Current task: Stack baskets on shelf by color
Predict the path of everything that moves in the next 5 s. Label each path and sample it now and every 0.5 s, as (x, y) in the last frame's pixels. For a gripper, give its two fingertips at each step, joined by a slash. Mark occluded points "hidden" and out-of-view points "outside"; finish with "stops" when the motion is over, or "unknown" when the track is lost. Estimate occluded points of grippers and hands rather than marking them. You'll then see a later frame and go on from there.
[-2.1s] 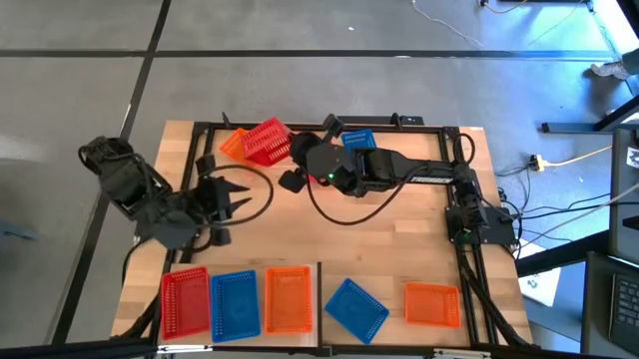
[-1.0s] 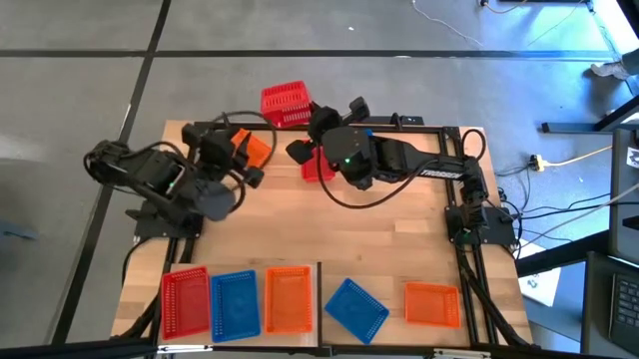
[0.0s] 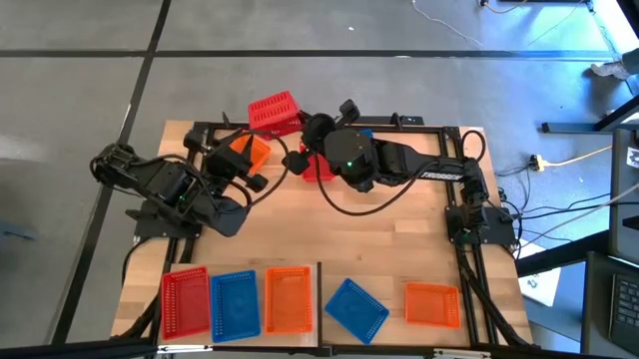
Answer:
red plastic basket: (275, 114) (271, 118) (269, 120) (271, 117) (272, 119) (269, 124) (265, 129) (260, 133) (249, 150) (225, 188) (197, 224)
robot's left gripper: (247, 129)/(255, 135) (248, 132)/(256, 138) (249, 127)/(257, 133) (257, 129)/(257, 129) (258, 129)/(258, 129) (252, 125)/(252, 125) (249, 121)/(249, 121) (244, 122)/(244, 122) (230, 141)/(230, 141) (210, 172)/(210, 172) (181, 208)/(181, 208)
robot's right gripper: (299, 113)/(299, 112) (295, 116)/(296, 116) (293, 118)/(293, 118) (293, 119)/(294, 119) (289, 125)/(295, 118) (292, 140)/(299, 131) (291, 155)/(298, 146) (314, 155)/(322, 147) (341, 145)/(351, 138) stops

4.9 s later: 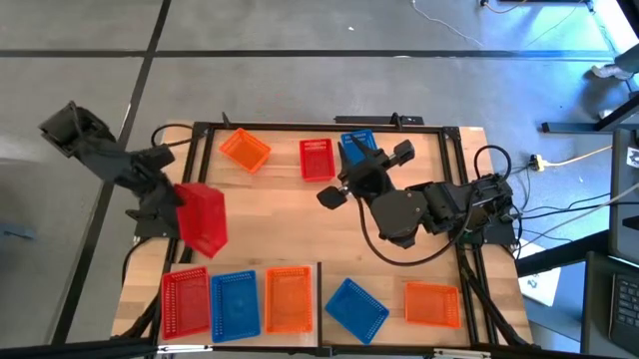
red plastic basket: (201, 218) (181, 247) (173, 272) (173, 298) (176, 305) stops
robot's left gripper: (186, 205)/(186, 205) (167, 230)/(167, 230) (162, 257)/(162, 257) (162, 277)/(162, 277) (164, 299)/(164, 299) (165, 292)/(165, 292) (162, 291)/(164, 292) (168, 289)/(170, 290) (190, 293)/(191, 295) (197, 288)/(197, 290) (194, 288)/(194, 290)

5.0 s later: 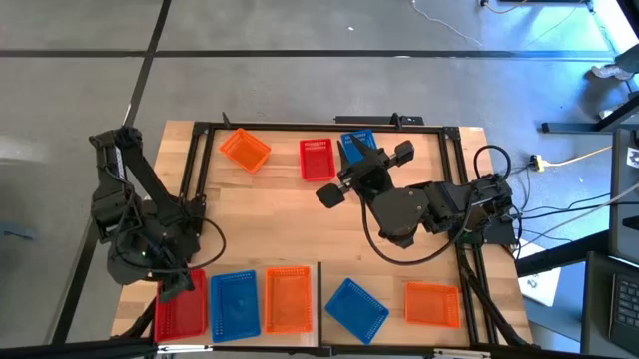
robot's left gripper: (194, 288)/(194, 290) (219, 252)/(218, 254) (228, 192)/(228, 195) (216, 159)/(216, 162) (266, 202)/(265, 205) (286, 170)/(287, 172) (275, 163)/(276, 166) (271, 161)/(272, 163) (272, 161)/(273, 163) (272, 161)/(272, 163) (245, 162)/(245, 165)
robot's right gripper: (339, 140)/(350, 134) (330, 143)/(339, 134) (344, 158)/(349, 149) (364, 164)/(367, 156) (363, 174)/(366, 167) (367, 162)/(372, 156) (364, 167)/(366, 161) (367, 174)/(366, 167) (368, 175)/(367, 169) (369, 163)/(369, 163) (355, 165)/(355, 165)

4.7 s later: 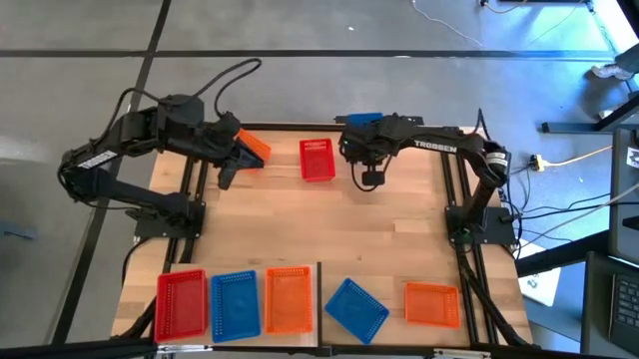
blue plastic basket: (365, 136) (351, 146) (336, 160) (321, 183) (321, 185) (323, 193) (322, 195) (321, 195) (311, 198) (280, 219) (249, 251)
robot's left gripper: (264, 161)/(264, 163) (241, 158)/(241, 161) (252, 160)/(252, 167) (261, 171)/(258, 180) (293, 192)/(288, 200) (308, 193)/(304, 201) (311, 191)/(307, 198) (304, 202)/(304, 202) (297, 207)/(297, 207) (267, 221)/(267, 221) (218, 262)/(218, 262)
robot's right gripper: (369, 158)/(369, 158) (347, 174)/(347, 174) (345, 186)/(345, 186) (332, 210)/(332, 210) (334, 213)/(334, 213) (335, 219)/(335, 219) (337, 219)/(337, 219) (337, 219)/(336, 215) (333, 218)/(331, 208) (335, 234)/(332, 223) (342, 225)/(342, 212)

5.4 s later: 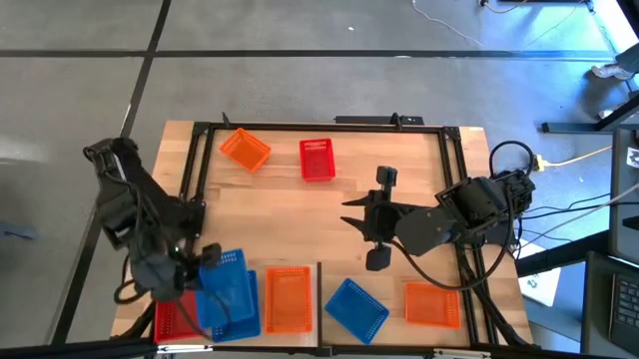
blue plastic basket: (223, 288) (227, 304) (234, 301) (237, 299) (237, 301) stops
robot's left gripper: (201, 289)/(201, 289) (205, 306)/(205, 306) (212, 303)/(210, 304) (213, 302)/(212, 303) (212, 303)/(211, 304) (217, 300)/(212, 303) (222, 280)/(219, 283) (232, 196)/(232, 202) (233, 176)/(233, 180) (234, 169)/(235, 174) (235, 164)/(236, 168)
robot's right gripper: (342, 218)/(343, 205) (341, 218)/(343, 205) (341, 218)/(343, 205) (341, 218)/(343, 205) (341, 218)/(343, 205) (341, 218)/(343, 205) (341, 220)/(343, 207) (360, 216)/(364, 206) (398, 239)/(401, 230) (421, 273)/(421, 264) (421, 284)/(421, 276)

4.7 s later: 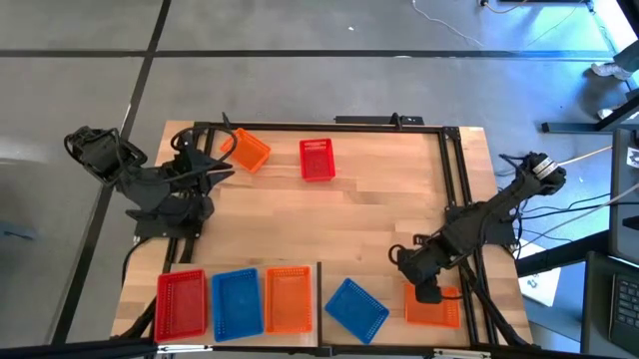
orange plastic basket: (432, 304) (431, 302) (421, 297) (396, 238) (371, 178) (364, 176) (357, 174) (358, 171) (358, 171) (357, 171) (351, 169)
robot's left gripper: (234, 166)/(236, 171) (235, 163)/(236, 168) (236, 167)/(237, 172) (242, 172)/(243, 180) (283, 203)/(281, 209) (327, 189)/(325, 193) (339, 182)/(337, 186) (340, 177)/(337, 181) (336, 173)/(336, 174) (334, 175)/(334, 175) (330, 175)/(330, 175)
robot's right gripper: (417, 282)/(416, 274) (420, 284)/(421, 277) (410, 275)/(410, 275) (398, 225)/(398, 225) (375, 157)/(375, 157) (358, 151)/(358, 151) (358, 150)/(358, 150) (358, 148)/(358, 148) (358, 149)/(358, 149) (355, 154)/(358, 150) (352, 167)/(355, 159)

